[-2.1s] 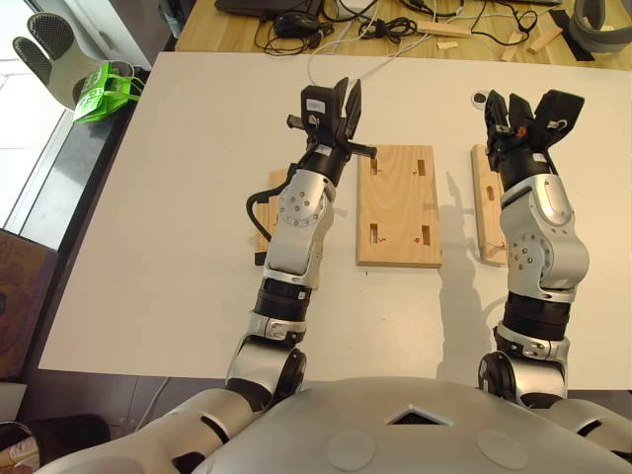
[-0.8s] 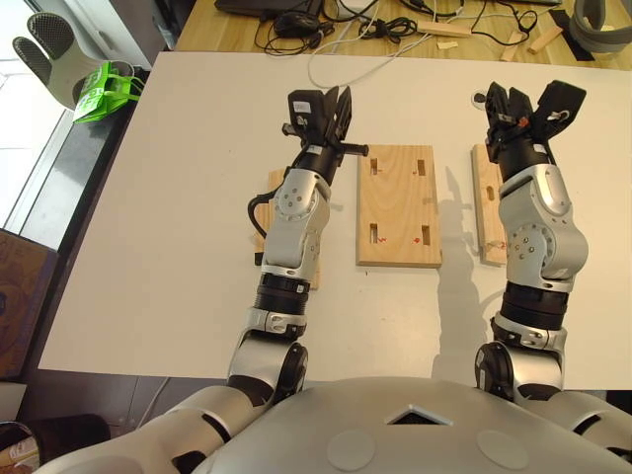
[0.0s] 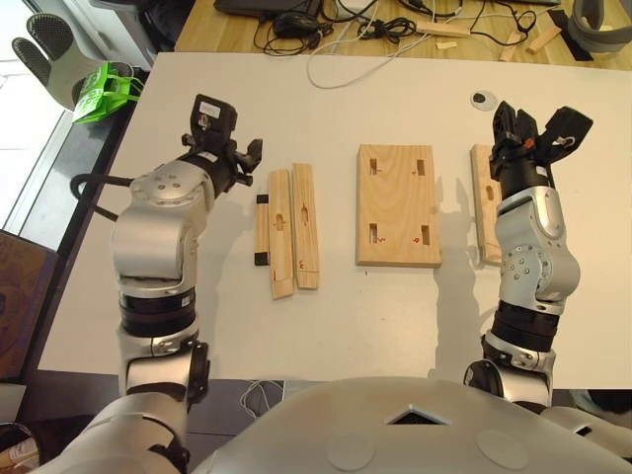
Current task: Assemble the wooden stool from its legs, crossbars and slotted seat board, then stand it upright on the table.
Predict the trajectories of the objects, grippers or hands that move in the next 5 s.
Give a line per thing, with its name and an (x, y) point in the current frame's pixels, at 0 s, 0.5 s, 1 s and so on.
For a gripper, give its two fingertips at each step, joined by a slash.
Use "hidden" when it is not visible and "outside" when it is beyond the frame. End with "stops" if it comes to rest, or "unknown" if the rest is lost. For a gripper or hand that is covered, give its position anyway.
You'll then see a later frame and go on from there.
wooden crossbar with black ends: (262, 230) (262, 230) (264, 230) (266, 230) (268, 230) (268, 230) (268, 230) (268, 230) (268, 230) (271, 229) (274, 227)
wooden leg marked 1: (280, 233) (280, 233) (282, 233) (284, 233) (286, 233) (286, 233) (286, 233) (286, 233) (289, 234) (295, 235) (302, 234)
wooden leg marked 3: (305, 226) (305, 226) (306, 226) (307, 226) (308, 226) (308, 226) (308, 226) (308, 226) (310, 226) (316, 225) (324, 225)
left gripper: (219, 139)/(260, 140) (215, 204)/(249, 217) (230, 209)/(261, 223) (245, 213)/(273, 228) (260, 217)/(284, 233) (243, 206)/(266, 222) (250, 215)/(273, 232) (249, 221)/(272, 239) (258, 229)/(278, 247) (263, 235)/(280, 250) (264, 238)/(279, 248)
right gripper: (503, 101)/(519, 109) (489, 115)/(506, 121) (488, 118)/(504, 125) (487, 121)/(502, 129) stops

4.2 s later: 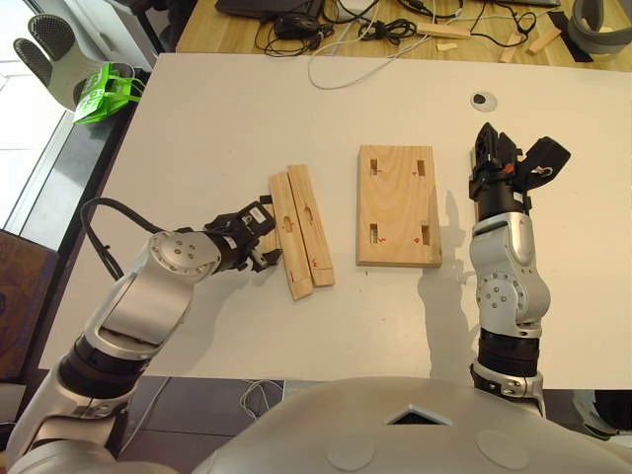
wooden crossbar with black ends: (269, 230) (272, 228) (276, 226) (287, 205) (331, 108) (369, 34) (376, 43) (407, 21) (449, 46) (485, 112) (512, 166)
wooden leg marked 1: (290, 235) (297, 234) (304, 234) (310, 233) stops
wooden leg marked 3: (311, 225) (319, 225) (327, 225) (334, 225) stops
left gripper: (263, 233)/(281, 252) (263, 236)/(280, 249) (264, 239)/(278, 247) (271, 224)/(284, 228) (306, 132)/(324, 146) (337, 59)/(359, 81) (346, 64)/(367, 86) (329, 48)/(356, 80) (303, 33)/(341, 69) (279, 28)/(329, 62) (261, 24)/(320, 55)
right gripper: (488, 122)/(503, 132) (487, 123)/(501, 133) (486, 124)/(500, 134) (476, 112)/(489, 121) (429, 50)/(442, 54) (390, 0)/(403, 0) (384, 0)/(398, 0) (434, 0)/(447, 0) (485, 30)/(498, 31) (514, 81)/(526, 84) (535, 122)/(547, 126)

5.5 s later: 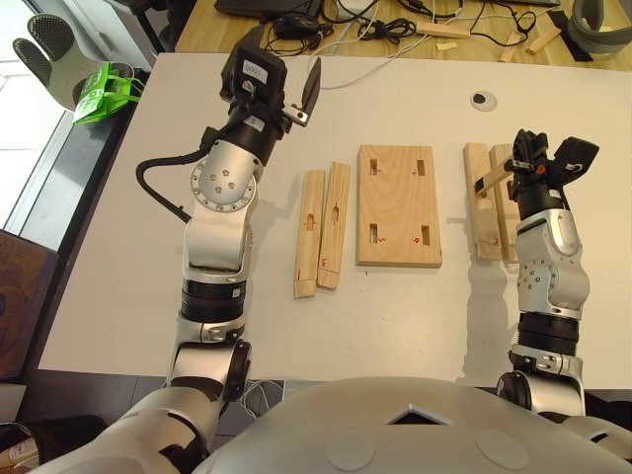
wooden crossbar with black ends: (500, 173) (505, 165) (502, 174) (494, 178) (498, 174) (502, 171) (506, 170) (516, 178) (526, 186) (531, 191) (529, 192)
left gripper: (261, 25)/(320, 56) (261, 25)/(320, 56) (262, 26)/(321, 58) (263, 27)/(319, 59) (260, 29)/(317, 58) (260, 38)/(317, 65) (260, 47)/(316, 72) (260, 48)/(316, 73) (260, 49)/(317, 73) (262, 53)/(318, 76) (265, 59)/(318, 81)
right gripper: (521, 129)/(533, 133) (526, 120)/(537, 124) (522, 132)/(533, 135) (510, 137)/(522, 140) (507, 122)/(537, 122) (515, 101)/(551, 102) (524, 87)/(559, 91) (525, 103)/(547, 110) (525, 119)/(535, 129) (508, 139)/(513, 147) (481, 160)/(491, 163)

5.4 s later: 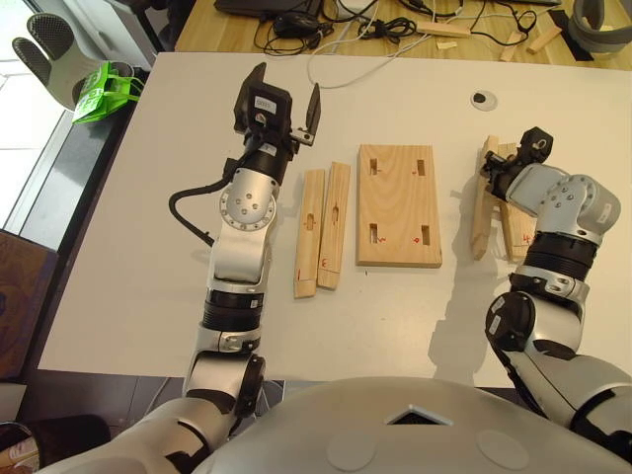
wooden crossbar with black ends: hidden hidden hidden hidden hidden (491, 152) (491, 152) (491, 152) (487, 156) (487, 146) (498, 103)
wooden leg marked 2: (484, 199) (480, 196) (476, 194) (475, 194) (483, 204) (492, 213) (496, 217) stops
wooden leg marked 4: (515, 202) (515, 202) (515, 202) (516, 202) (521, 201) (526, 200) stops
left gripper: (264, 62)/(317, 82) (281, 44)/(334, 59) (298, 26)/(352, 36) (312, 14)/(365, 20) (313, 26)/(364, 32) (313, 39)/(363, 44) (313, 44)/(362, 50) (311, 48)/(362, 54) (310, 52)/(360, 59) (307, 54)/(357, 61) (295, 32)/(345, 36)
right gripper: (481, 171)/(493, 173) (475, 170)/(489, 172) (469, 169)/(484, 172) (464, 169)/(480, 172) (462, 167)/(474, 173) (461, 165)/(468, 174) (486, 164)/(490, 173) (492, 171)/(496, 180) (490, 173)/(497, 175) (491, 162)/(499, 158) (506, 121)/(517, 108)

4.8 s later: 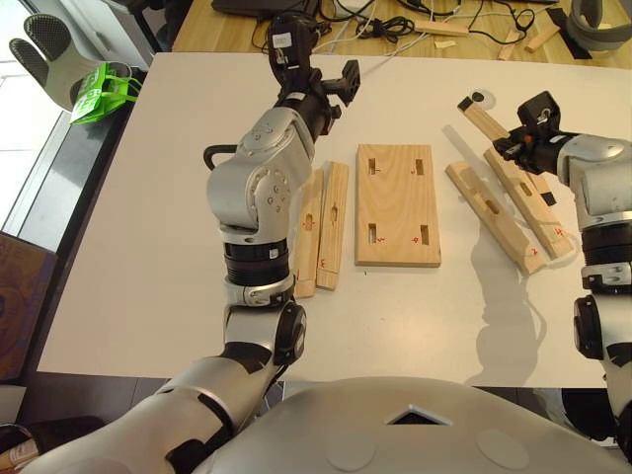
wooden crossbar with black ends: (491, 127) (509, 66) hidden hidden hidden hidden (416, 8) (412, 18) (437, 77) (444, 97) (443, 102)
left gripper: (304, 53)/(354, 60) (281, 0)/(331, 0) (331, 0)/(383, 0) (370, 0)/(415, 0) (412, 0)/(445, 0) (417, 0)/(444, 0) (411, 0)/(427, 0) (408, 11)/(427, 10) (416, 92)/(440, 102) (420, 116)/(444, 130) (424, 117)/(451, 134)
right gripper: (494, 144)/(502, 139) (523, 86)/(539, 62) (493, 0)/(508, 0) (413, 0)/(429, 0) (404, 0)/(420, 0) (391, 17)/(415, 5) (407, 36)/(428, 20) (427, 81)/(449, 54) (471, 39)/(480, 12) (463, 44)/(478, 16) (449, 50)/(470, 29)

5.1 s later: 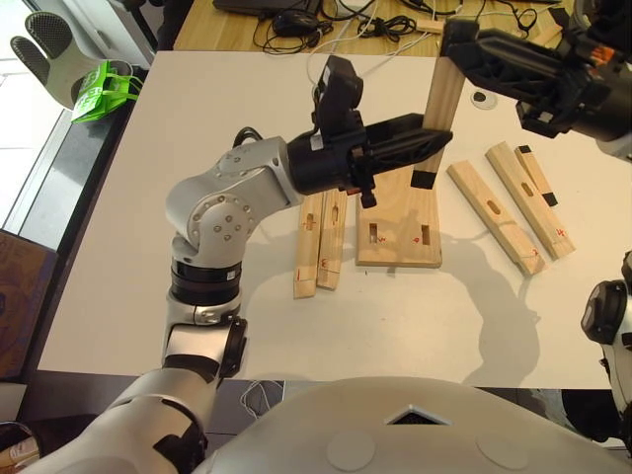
wooden crossbar with black ends: (442, 103) (434, 82) (455, 106) (496, 158) (504, 175) (504, 182) (509, 185) (518, 185) (526, 185) (531, 177) (536, 178)
wooden leg marked 2: (496, 217) (496, 217) (496, 217) (496, 217) (496, 218) (497, 220) (499, 219) (503, 216) (507, 213) stops
left gripper: (425, 117)/(452, 135) (413, 85)/(440, 104) (372, 71)/(406, 87) (311, 69)/(356, 78) (299, 68)/(347, 77) (299, 68)/(347, 78) (300, 68)/(349, 78) (302, 69)/(350, 79) (304, 69)/(352, 80) (307, 70)/(354, 81) (307, 84)/(353, 95)
right gripper: (446, 50)/(468, 32) (458, 39)/(477, 25) (480, 72)/(496, 60) (509, 136)/(520, 124) (511, 154)/(522, 143) (507, 162)/(517, 152) (513, 165)/(523, 156) (526, 166)/(537, 157) (538, 167)/(550, 159) (515, 193)/(532, 192) (588, 0)/(614, 0)

